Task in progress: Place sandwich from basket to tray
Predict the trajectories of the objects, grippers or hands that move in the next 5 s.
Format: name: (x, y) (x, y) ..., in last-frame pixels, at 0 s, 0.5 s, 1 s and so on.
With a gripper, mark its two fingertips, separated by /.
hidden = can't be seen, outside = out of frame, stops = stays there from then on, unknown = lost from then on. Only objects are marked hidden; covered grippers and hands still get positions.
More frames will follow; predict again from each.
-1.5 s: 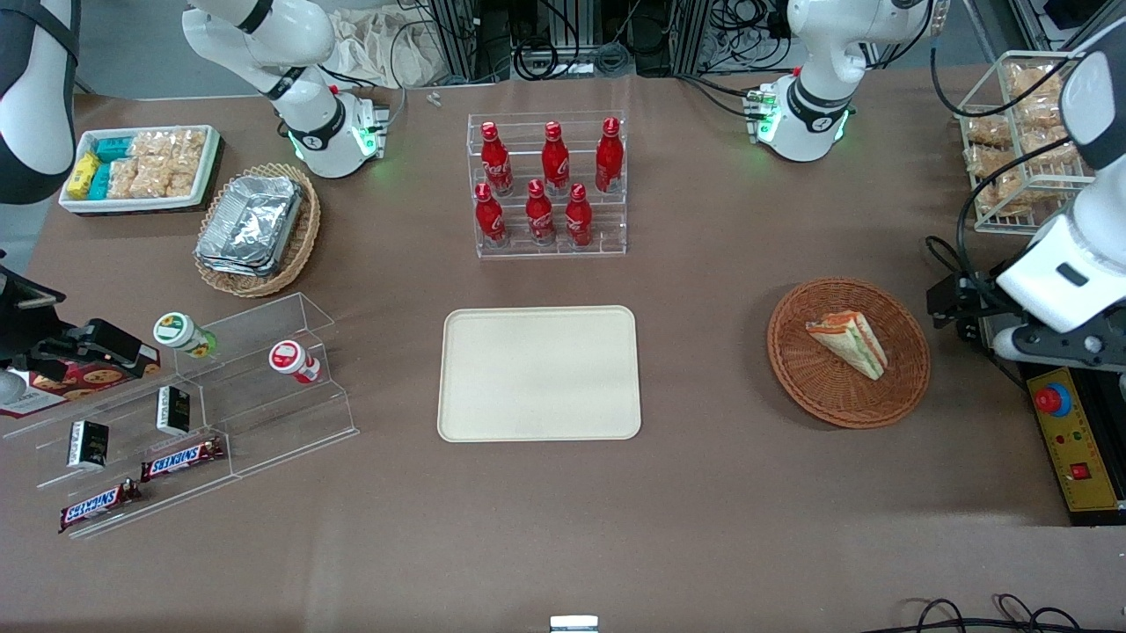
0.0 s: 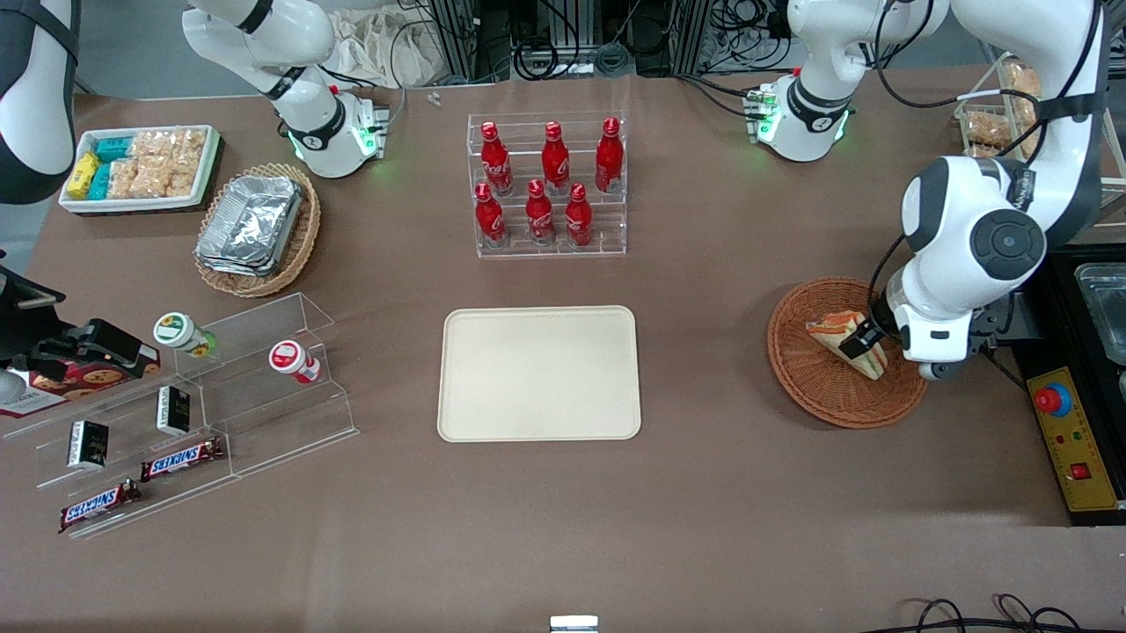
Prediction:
triangular wrapped sandwich: (850, 341) (850, 341) (850, 341) (850, 341) (853, 350) (873, 347) (797, 352) (698, 358) (602, 364) (610, 373) (612, 375)
gripper: (850, 348)/(885, 312) (856, 348)/(884, 310) (844, 354)/(869, 317) (840, 359)/(859, 323) (845, 358)/(852, 343) (872, 352)/(877, 343) (790, 324)/(800, 317) (618, 322)/(628, 320) (590, 351)/(600, 350) (603, 360)/(612, 359) (599, 371)/(630, 369)

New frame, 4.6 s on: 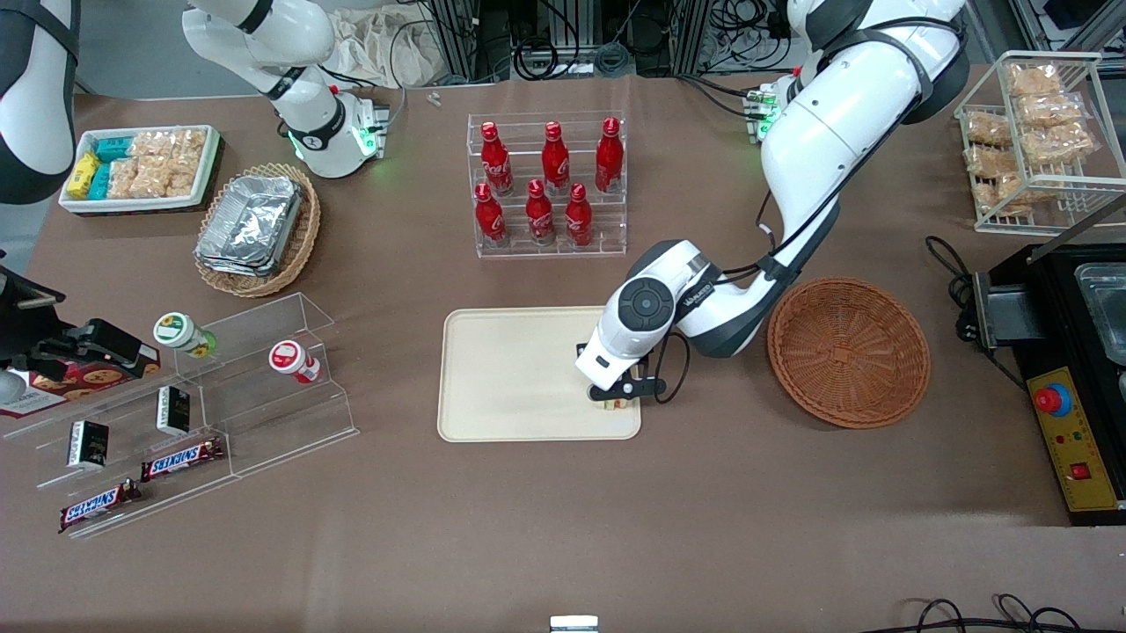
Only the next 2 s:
gripper: (603, 360)/(612, 359) (599, 376)/(639, 373) (663, 374)/(719, 361) (789, 341)/(855, 336) (889, 313)/(957, 323)

